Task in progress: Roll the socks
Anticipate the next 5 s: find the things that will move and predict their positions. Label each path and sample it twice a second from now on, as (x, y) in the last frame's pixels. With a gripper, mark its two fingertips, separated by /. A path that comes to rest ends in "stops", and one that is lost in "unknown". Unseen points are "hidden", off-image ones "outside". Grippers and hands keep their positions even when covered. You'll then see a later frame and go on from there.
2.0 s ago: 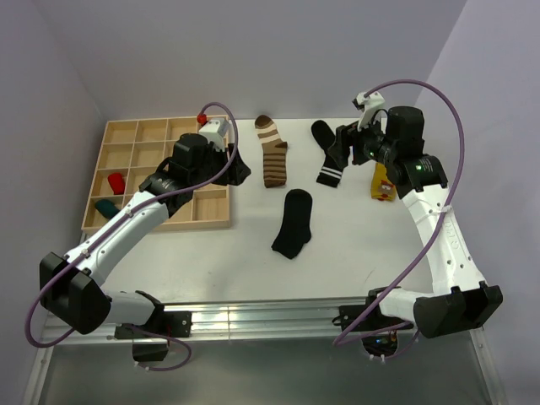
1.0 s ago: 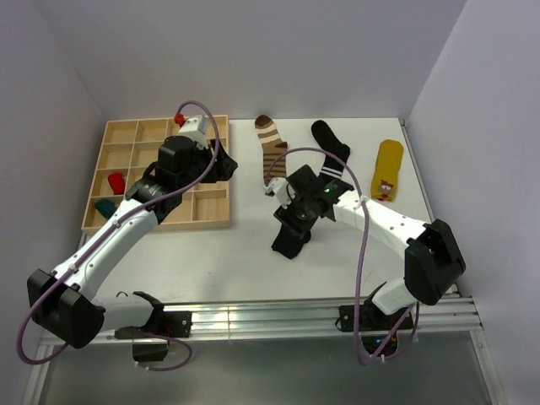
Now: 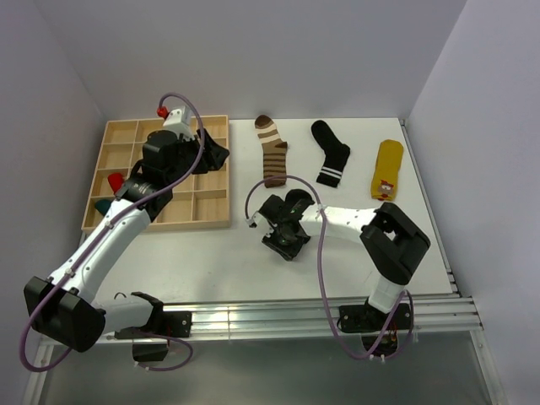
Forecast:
robot's left gripper: (212, 153)/(227, 151) (218, 177)/(228, 175) (253, 204)/(256, 204) (280, 227)/(284, 229) (289, 232)/(295, 237) (291, 234)/(295, 238) (288, 237)/(292, 241) (288, 239)/(292, 243) (287, 237)/(291, 241) stops
robot's right gripper: (286, 259)/(289, 253) (289, 245)/(290, 243) (294, 254)/(294, 254) (296, 250)/(297, 250) (298, 250)/(298, 250) (298, 250)/(298, 250) (299, 246)/(300, 246) (300, 247)/(301, 247) (300, 247)/(301, 247) (301, 246)/(302, 247) (305, 233)/(309, 231)

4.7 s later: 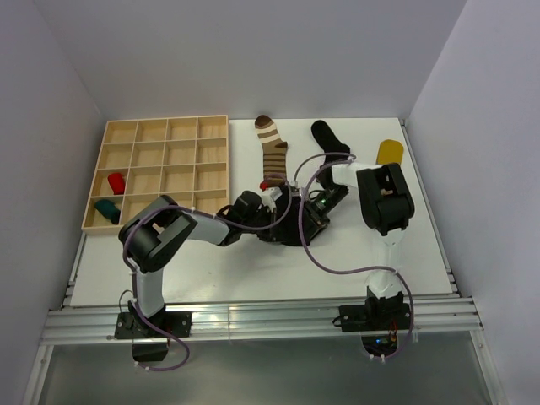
plain black sock: (292, 220) (289, 225) (287, 230) (286, 231) (286, 231) (285, 229) (284, 221) (284, 219) stops
robot's left gripper: (289, 239)/(289, 239) (285, 245)/(285, 245) (282, 254)/(282, 254) (282, 255)/(282, 255) (282, 255)/(282, 255) (281, 254)/(282, 253) (276, 236)/(279, 235) stops
robot's right gripper: (303, 243)/(306, 242) (310, 227)/(315, 223) (304, 239)/(307, 230) (296, 266)/(297, 254) (292, 263)/(292, 255) (295, 259)/(296, 254) (303, 262)/(303, 258) (304, 248)/(305, 238) (296, 254)/(297, 241) (294, 248)/(295, 244) (296, 234)/(297, 231)

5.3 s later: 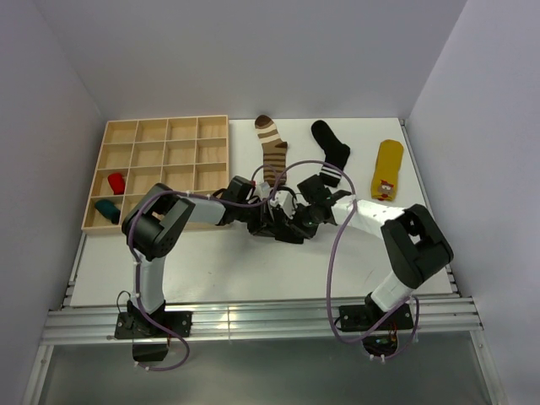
plain black sock: (286, 217) (284, 217) (285, 217) (287, 218) (291, 222) (292, 226) (292, 230) (292, 232) (292, 234) (292, 236) (288, 238)
robot's left gripper: (280, 236)/(280, 236) (272, 235)/(276, 233) (260, 231)/(266, 231) (280, 227)/(288, 232) (285, 234)/(293, 241) (290, 241)/(296, 248) (292, 247)/(298, 255) (294, 252)/(300, 259) (299, 256)/(299, 256) (298, 256)/(298, 256) (291, 260)/(292, 260)
robot's right gripper: (296, 236)/(297, 234) (295, 235)/(296, 233) (294, 235)/(295, 233) (294, 236)/(295, 234) (293, 240)/(294, 239) (297, 246)/(298, 245) (300, 249)/(300, 248) (302, 251)/(303, 251) (303, 252)/(305, 250) (300, 231)/(307, 227) (315, 218)/(319, 213)

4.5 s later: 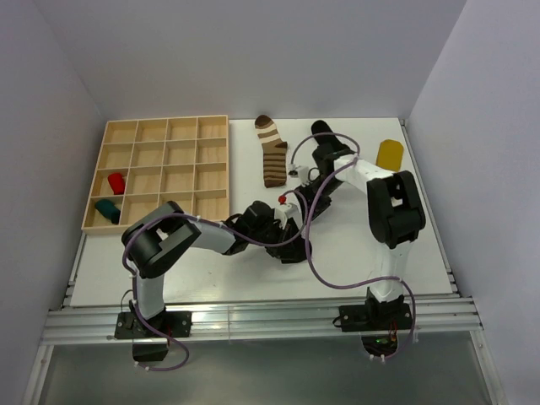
robot's left gripper: (297, 257)/(297, 257) (290, 261)/(290, 261) (287, 262)/(287, 262) (287, 263)/(287, 262) (286, 263)/(286, 263) (284, 262)/(286, 261) (281, 247)/(284, 246) (267, 239)/(271, 238) (267, 242)/(275, 245) (282, 248)/(290, 257) (283, 251)/(290, 260)
robot's right gripper: (304, 223)/(310, 219) (313, 221)/(317, 215) (299, 256)/(299, 242) (293, 267)/(291, 252) (290, 265)/(288, 254) (290, 263)/(290, 260) (292, 262)/(292, 260) (295, 265)/(295, 263) (293, 260)/(294, 259) stops

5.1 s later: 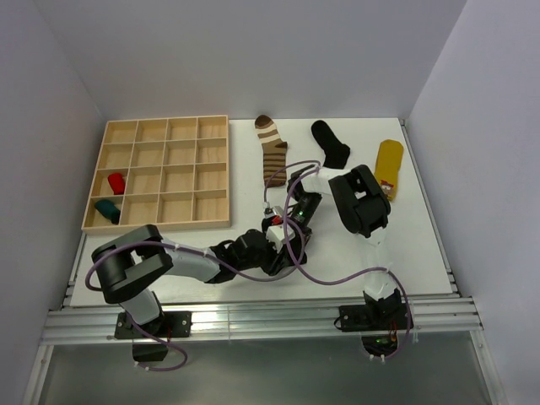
plain black sock: (288, 241) (287, 243) (285, 246) (282, 251) (279, 255) (278, 255) (278, 256) (279, 253) (284, 250) (289, 248) (289, 247)
robot's left gripper: (283, 255)/(289, 262) (289, 262)/(290, 263) (286, 263)/(287, 263) (283, 268)/(283, 268) (277, 273)/(278, 272) (275, 274)/(276, 274) (275, 274)/(275, 274) (274, 271)/(275, 270) (273, 243)/(275, 242) (258, 227)/(259, 227) (273, 250)/(279, 254)
robot's right gripper: (294, 260)/(294, 259) (296, 259)/(296, 258) (299, 231)/(303, 227) (307, 233)/(310, 223) (298, 267)/(296, 251) (292, 278)/(288, 262) (288, 282)/(284, 269) (287, 275)/(286, 271) (296, 272)/(295, 268) (301, 264)/(300, 262) (296, 264)/(296, 262)

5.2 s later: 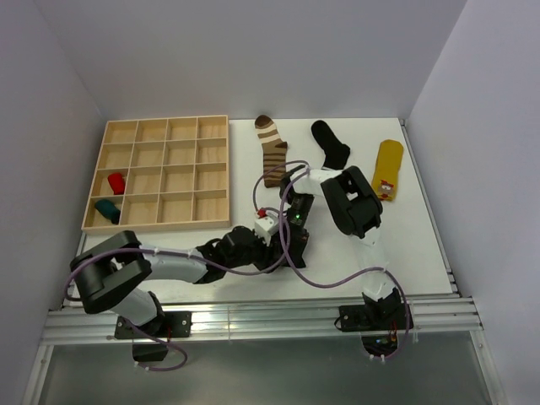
robot's left gripper: (279, 253)/(286, 259) (285, 255)/(292, 262) (291, 260)/(293, 262) (288, 259)/(289, 260) (286, 260)/(288, 259) (285, 261)/(287, 260) (285, 262)/(286, 261) (283, 256)/(286, 255) (270, 225)/(274, 223) (221, 188)/(226, 186) (250, 218)/(258, 222)
robot's right gripper: (296, 263)/(296, 262) (296, 263)/(296, 262) (297, 264)/(298, 262) (300, 239)/(302, 234) (305, 246)/(306, 234) (293, 267)/(292, 251) (289, 267)/(288, 258) (290, 264)/(289, 260) (290, 264)/(290, 260) (290, 262)/(289, 258) (291, 258)/(291, 257)

